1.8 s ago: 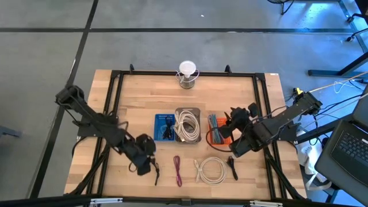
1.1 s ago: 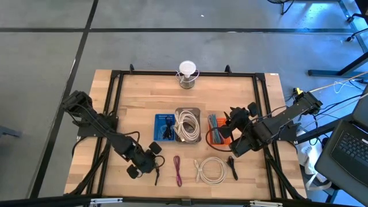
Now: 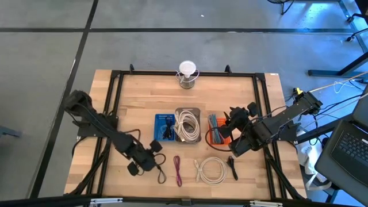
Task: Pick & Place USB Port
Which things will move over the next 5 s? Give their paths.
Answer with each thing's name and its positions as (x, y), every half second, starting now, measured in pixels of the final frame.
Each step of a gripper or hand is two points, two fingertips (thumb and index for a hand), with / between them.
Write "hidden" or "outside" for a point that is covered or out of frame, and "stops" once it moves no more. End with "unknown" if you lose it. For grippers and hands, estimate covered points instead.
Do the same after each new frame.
small black cable: (160, 173) (156, 140) (166, 130) (166, 135) (167, 139) stops
blue basket: (164, 128) (164, 128) (164, 128) (164, 133) (164, 137) stops
robot's left gripper: (154, 161)/(153, 162) (154, 125)/(154, 125) (157, 109)/(156, 110) (160, 118)/(159, 118) (159, 122)/(159, 122) (161, 116)/(158, 117) (162, 113)/(159, 114) (161, 119)/(158, 121) (164, 127)/(161, 128) stops

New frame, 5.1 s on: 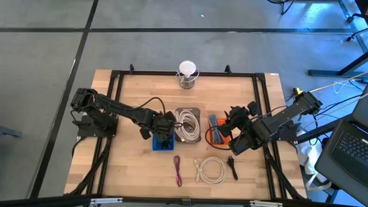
robot's left gripper: (164, 125)/(161, 127) (163, 128)/(162, 128) (165, 128)/(163, 129) (165, 127)/(162, 129) (164, 123)/(164, 123) (162, 118)/(162, 118) (167, 120)/(167, 120) (164, 133)/(164, 133) (164, 132)/(164, 132) (164, 130)/(164, 130) (164, 129)/(163, 131)

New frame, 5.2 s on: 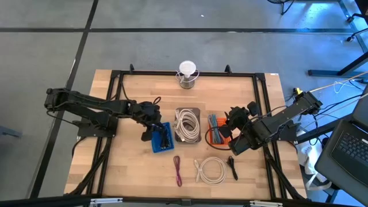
coiled white cable: (212, 171) (212, 171) (212, 171) (212, 171) (212, 171) (212, 171) (212, 171) (211, 171) (211, 171) (211, 171) (207, 165)
robot's left gripper: (164, 128)/(163, 132) (156, 123)/(156, 128) (145, 130)/(145, 135) (141, 132)/(142, 136) (145, 139)/(146, 143) (151, 128)/(152, 132) (140, 120)/(141, 124) (147, 127)/(148, 131) (149, 127)/(150, 132) stops
robot's right gripper: (225, 112)/(231, 108) (225, 112)/(231, 108) (226, 113)/(231, 108) (226, 114)/(232, 109) (225, 112)/(231, 107) (226, 112)/(231, 108) (229, 122)/(235, 118) (219, 157)/(223, 153) (212, 173)/(214, 167) (207, 182)/(208, 176) (207, 181)/(208, 175)

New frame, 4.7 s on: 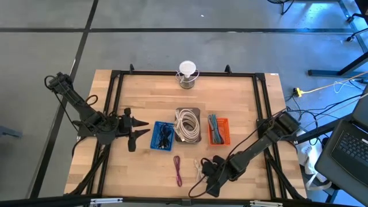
coiled white cable: (210, 171) (204, 161) (198, 151) (194, 138) (192, 125) (190, 119) (188, 122) (186, 124) stops
robot's right gripper: (206, 182)/(208, 176) (207, 178)/(208, 176) (199, 177)/(199, 176) (186, 138)/(186, 137) (189, 128)/(189, 128) (190, 128)/(190, 127) (185, 130)/(185, 129) (182, 132)/(182, 132) (182, 134)/(183, 130) (185, 133)/(185, 128) (185, 129)/(186, 124)

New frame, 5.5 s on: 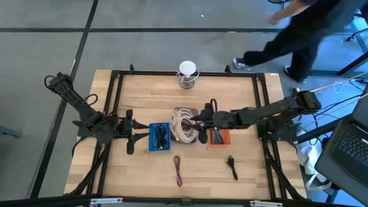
maroon cable: (178, 171) (178, 171) (178, 171) (178, 171) (178, 171) (178, 171) (178, 171) (178, 172) (179, 171) (185, 150) (191, 128)
passerby's hand: (269, 21)/(271, 24) (225, 32)/(229, 34) (171, 32)/(175, 34) (90, 13)/(97, 16) outside outside outside outside outside outside outside
robot's left gripper: (150, 128)/(151, 133) (150, 127)/(151, 133) (150, 128)/(151, 134) (154, 149)/(153, 154) (170, 165)/(167, 169) (176, 165)/(172, 166) (179, 167)/(175, 169) (180, 168)/(176, 170) (179, 169)/(179, 169) (191, 163)/(191, 163) (193, 132)/(193, 132)
robot's right gripper: (188, 125)/(190, 119) (195, 164)/(193, 156) (188, 169)/(187, 162) (201, 156)/(202, 149) (206, 148)/(209, 142) (213, 140)/(216, 133) (214, 138)/(217, 131) (214, 138)/(217, 131) (213, 137)/(217, 131) (214, 138)/(218, 132) (211, 143)/(214, 136)

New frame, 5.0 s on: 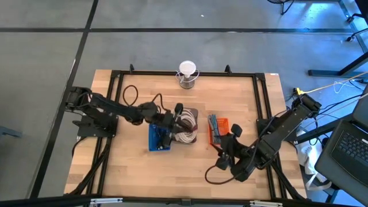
maroon cable: (191, 128) (192, 126) (194, 127) (211, 125) (222, 125) (223, 129) stops
robot's left gripper: (193, 132)/(193, 132) (194, 127)/(194, 127) (194, 128)/(194, 128) (194, 128)/(193, 132) (195, 123)/(194, 130) (195, 123)/(194, 130) stops
robot's right gripper: (211, 143)/(214, 136) (197, 135)/(201, 128) (191, 127)/(192, 124) (199, 118)/(200, 117) (224, 122)/(224, 122) (222, 125)/(222, 125) (221, 129)/(222, 129) (217, 127)/(222, 124) (224, 154)/(227, 152) (231, 169)/(235, 167) (231, 173)/(235, 171)

